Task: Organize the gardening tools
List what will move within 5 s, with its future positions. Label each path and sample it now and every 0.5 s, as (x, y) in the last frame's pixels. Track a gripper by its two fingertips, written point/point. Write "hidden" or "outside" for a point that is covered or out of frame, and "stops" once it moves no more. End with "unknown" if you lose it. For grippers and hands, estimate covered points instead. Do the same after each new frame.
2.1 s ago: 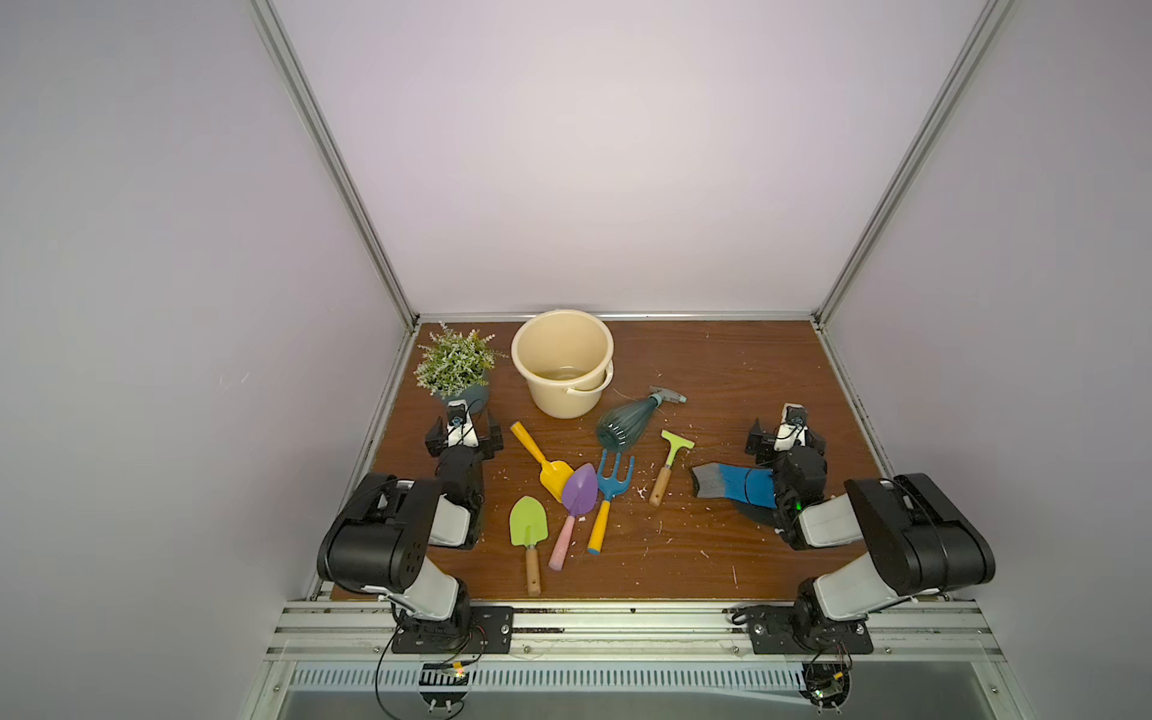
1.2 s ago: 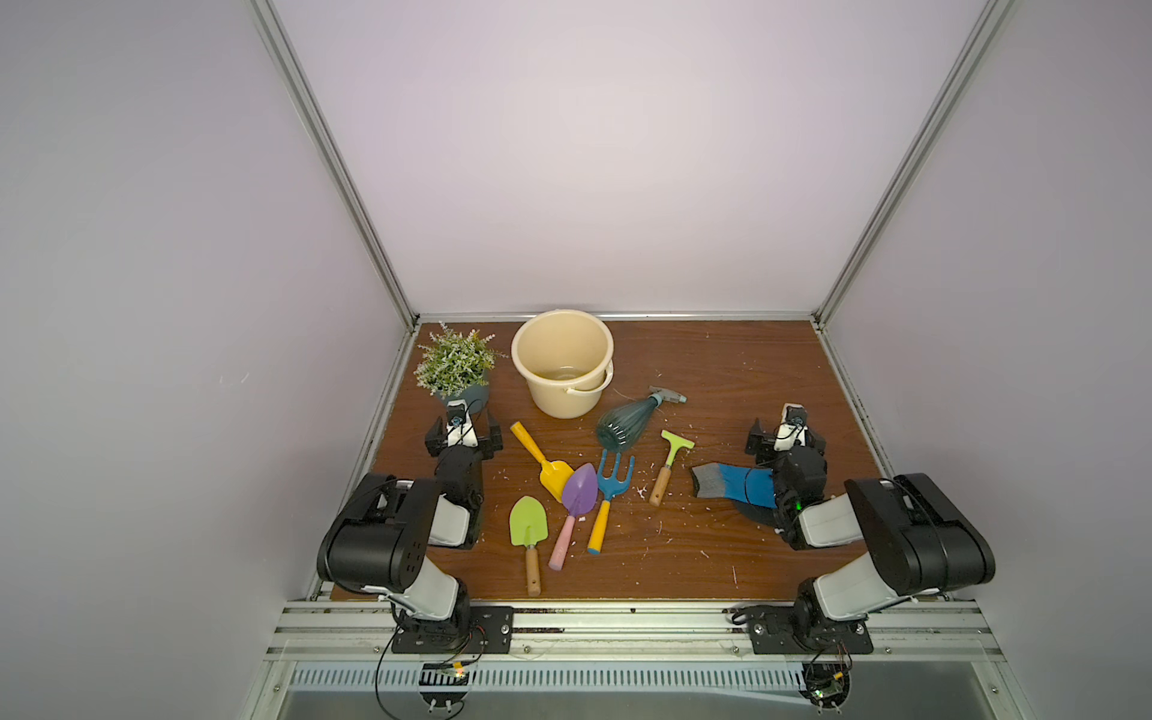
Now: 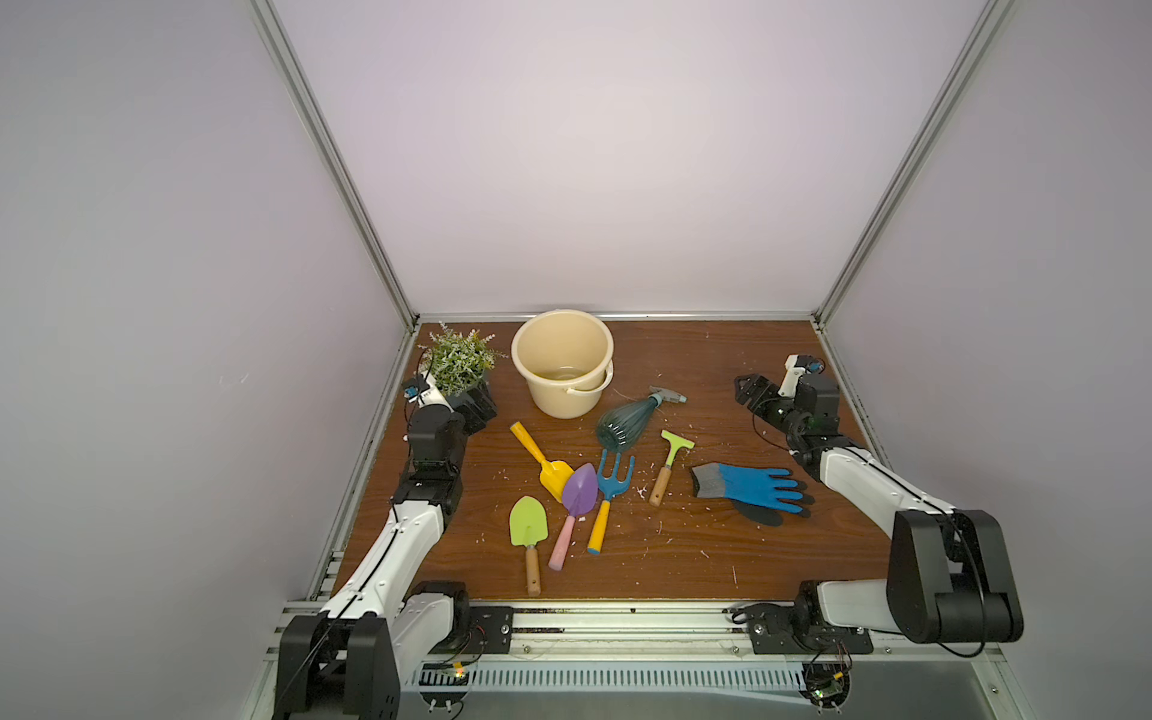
teal spray bottle: (632, 419) (632, 419) (632, 419) (632, 419) (632, 419) (634, 418) (636, 419) (638, 417) (641, 414) (650, 402) (659, 391)
robot's left gripper: (447, 403)/(483, 382) (497, 406)/(532, 395) (548, 411)/(586, 411) (550, 416)/(588, 418) (547, 415)/(587, 417) (543, 419)/(583, 421) (541, 420)/(581, 422) (539, 424)/(579, 425) (539, 424)/(579, 425) (547, 408)/(589, 409) (578, 378)/(618, 383)
robot's right gripper: (738, 378)/(762, 395) (706, 386)/(727, 401) (669, 390)/(688, 404) (645, 389)/(662, 403) (641, 394)/(657, 407) (642, 393)/(653, 403) (644, 386)/(657, 396) (646, 387)/(657, 394) (651, 381)/(660, 387) (662, 356)/(671, 362) (669, 342)/(678, 345)

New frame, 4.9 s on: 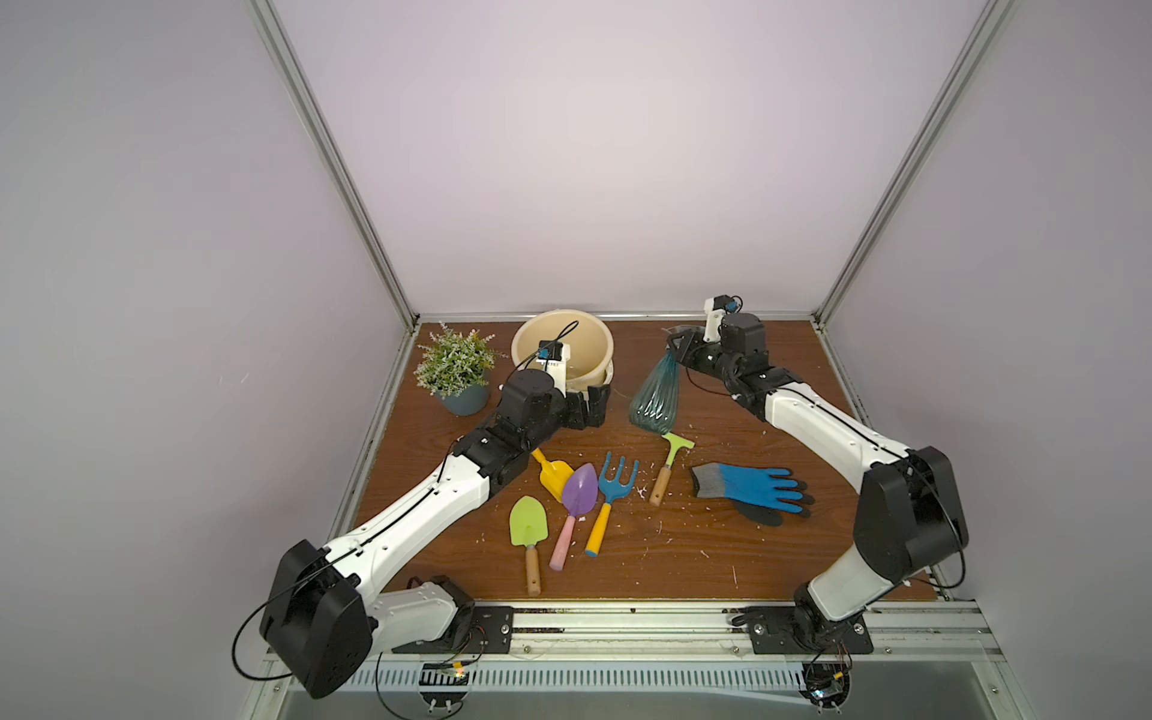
teal spray bottle: (659, 389) (660, 400) (657, 404) (657, 409) (659, 414) (664, 408) (670, 403) (773, 399) (818, 393) (808, 386) (808, 378)
robot's left gripper: (569, 384)/(610, 388) (613, 373)/(648, 379) (646, 388)/(676, 398) (653, 389)/(672, 396) (655, 386)/(673, 392) (662, 382)/(675, 387) (659, 379)/(671, 383) (663, 373)/(663, 373) (641, 375)/(664, 381) (621, 383)/(652, 390) (610, 387)/(644, 395)
robot's right gripper: (670, 338)/(679, 342) (668, 346)/(676, 347) (657, 347)/(665, 347) (662, 350)/(670, 349) (663, 357)/(671, 356) (665, 358)/(673, 357) (667, 357)/(668, 357) (666, 362)/(672, 360) (702, 365)/(728, 370) (770, 359)/(807, 385) (804, 374)/(838, 400)

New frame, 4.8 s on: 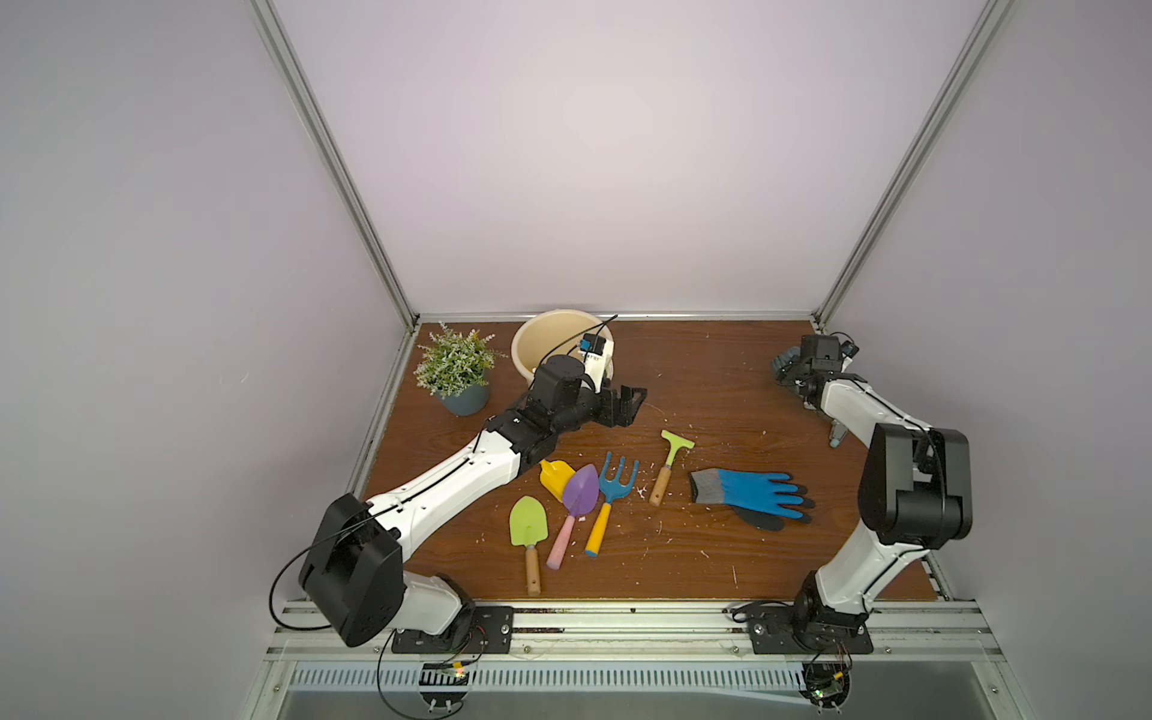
teal spray bottle: (805, 382) (814, 371) (807, 366) (803, 360) (785, 350) (759, 341) (756, 349) (756, 344) (755, 348) (760, 358) (720, 336)
robot's left gripper: (612, 384)/(646, 393) (609, 390)/(643, 398) (604, 400)/(638, 405) (599, 400)/(632, 405) (604, 390)/(636, 395) (646, 365)/(678, 379) (672, 369)/(703, 390) (696, 371)/(720, 392) (718, 366)/(734, 382) (725, 374)/(730, 378) (705, 338)/(710, 341)
robot's right gripper: (796, 373)/(831, 400) (802, 368)/(832, 391) (792, 378)/(813, 391) (790, 382)/(803, 390) (768, 377)/(778, 384) (730, 360)/(734, 369) (726, 361)/(723, 371) (728, 353)/(722, 363) (727, 360)/(721, 370) (732, 358)/(721, 373) (723, 377)/(724, 399)

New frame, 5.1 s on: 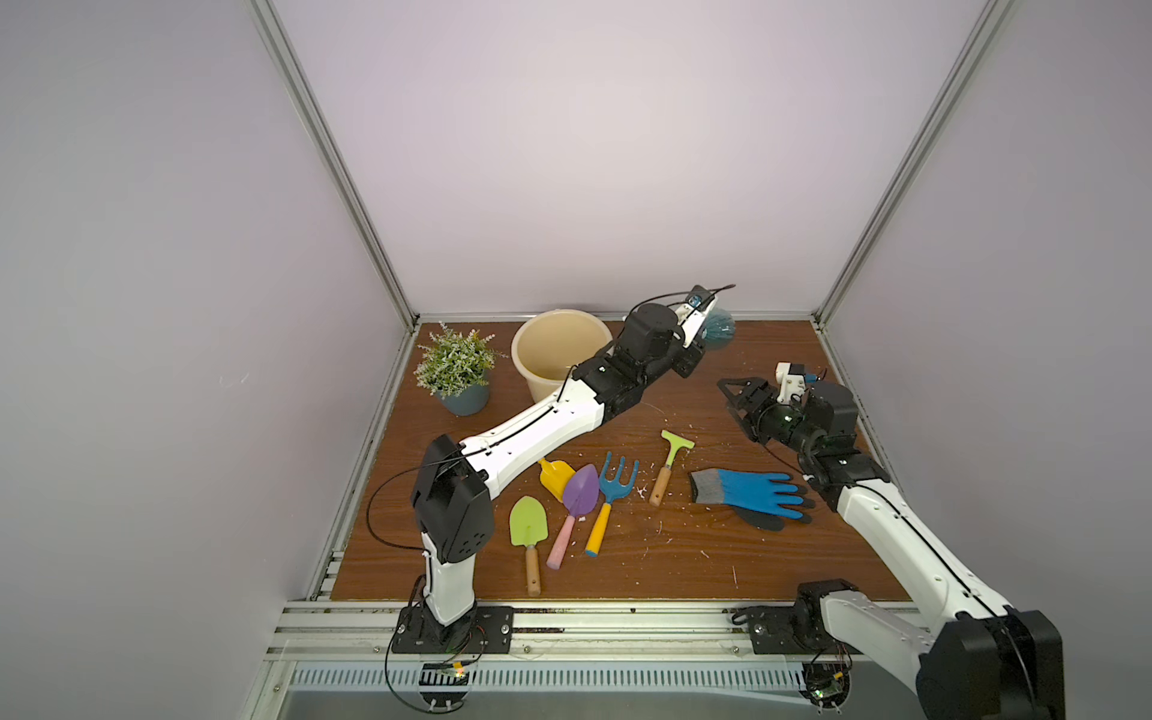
teal spray bottle: (709, 329) (686, 348) (682, 359) (682, 370) (681, 369) (678, 369) (660, 352) (647, 358) stops
robot's left gripper: (699, 324)/(704, 328) (680, 328)/(684, 331) (682, 339)/(687, 343) (682, 350)/(686, 353) (679, 351)/(685, 355) (622, 320)/(644, 328) (561, 359)/(591, 362) (545, 382)/(575, 384) (542, 385)/(572, 386) (518, 394)/(564, 390) (519, 429)/(553, 422)
robot's right gripper: (720, 381)/(727, 401) (706, 373)/(733, 373) (675, 384)/(705, 368) (669, 371)/(697, 353) (670, 365)/(683, 357) (665, 356)/(677, 349) (657, 326)/(668, 322) (644, 333)/(655, 329) (636, 336)/(654, 330) (649, 327)/(676, 319) (666, 355)/(692, 350)

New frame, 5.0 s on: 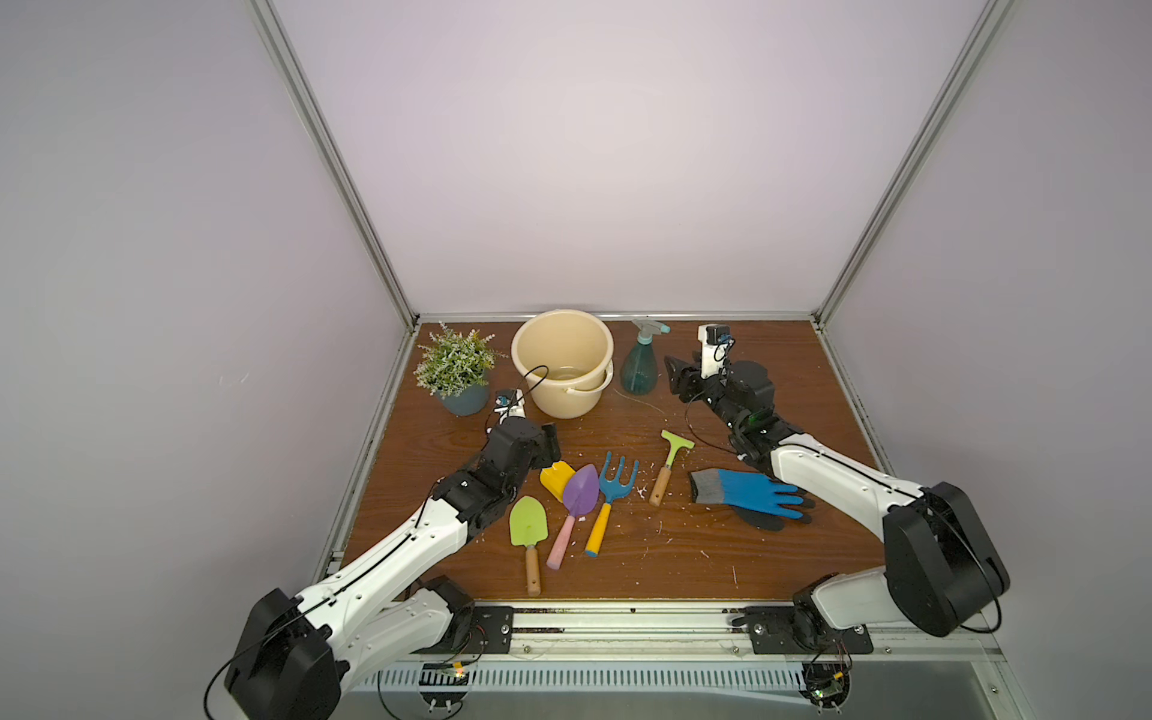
green rake with wooden handle: (670, 463) (670, 463) (670, 463) (670, 463) (675, 448) (613, 344) (560, 306) (547, 346) (549, 360) (553, 373) (553, 373)
robot's left gripper: (519, 433)/(553, 426) (522, 448)/(554, 441) (527, 456)/(556, 450) (531, 455)/(559, 449) (526, 440)/(557, 433) (509, 421)/(540, 412) (500, 428)/(531, 417) (498, 431)/(529, 419) (504, 431)/(534, 423) (519, 426)/(550, 422) (567, 444)/(593, 447)
robot's right gripper: (666, 359)/(692, 354) (664, 414)/(687, 412) (662, 444)/(682, 445) (661, 454)/(673, 456) (666, 435)/(671, 435) (616, 334)/(621, 332) (548, 298)/(552, 297) (539, 344)/(548, 341) (535, 319)/(549, 312) (563, 293)/(579, 285) (646, 353)/(665, 347)

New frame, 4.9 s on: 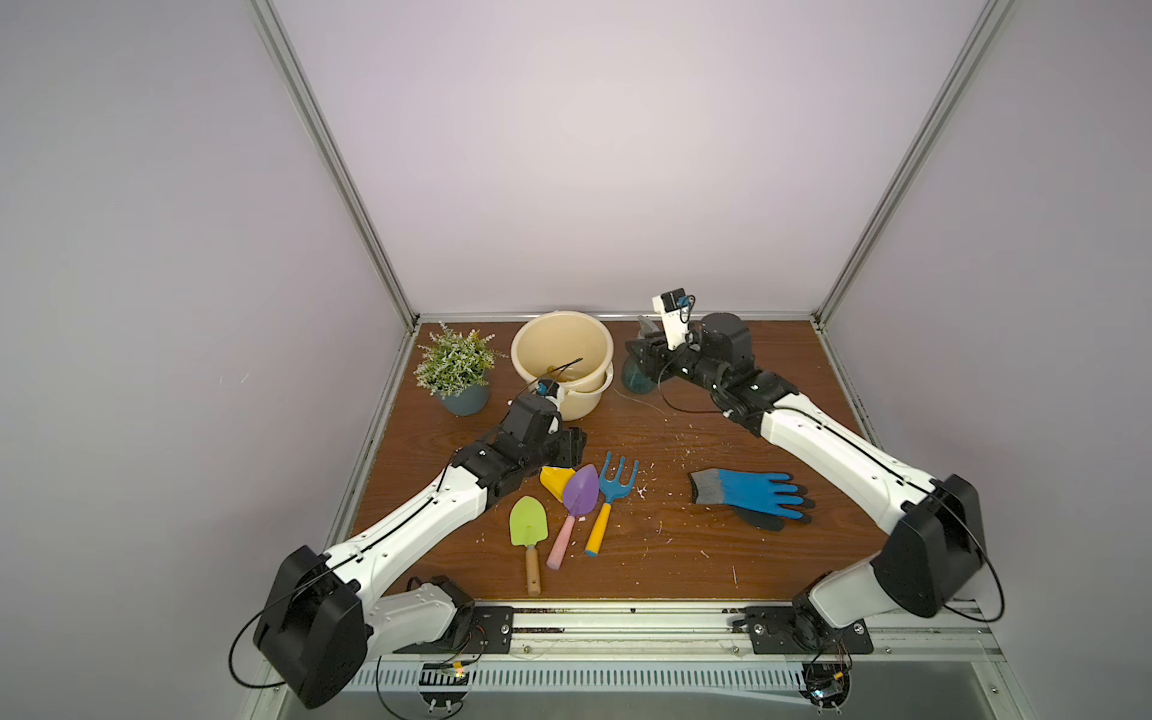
blue fork with yellow handle: (608, 499) (608, 499) (608, 500) (614, 502) (627, 486) (595, 367) (577, 314) (570, 332) (561, 357) stops
robot's left gripper: (560, 437)/(586, 438) (597, 478)/(618, 483) (603, 503)/(622, 509) (612, 508)/(625, 512) (626, 492)/(631, 495) (600, 373)/(606, 373) (574, 317)/(580, 318) (571, 337)/(584, 338) (568, 328)/(590, 330) (559, 359)/(586, 363) (553, 433)/(576, 435)
robot's right gripper: (629, 343)/(647, 336) (682, 401)/(703, 397) (687, 406)/(709, 403) (696, 404)/(717, 402) (706, 398)/(727, 397) (712, 390)/(734, 389) (715, 390)/(736, 389) (718, 395)/(740, 394) (706, 402)/(727, 400) (670, 409)/(688, 406) (662, 410)/(680, 407)

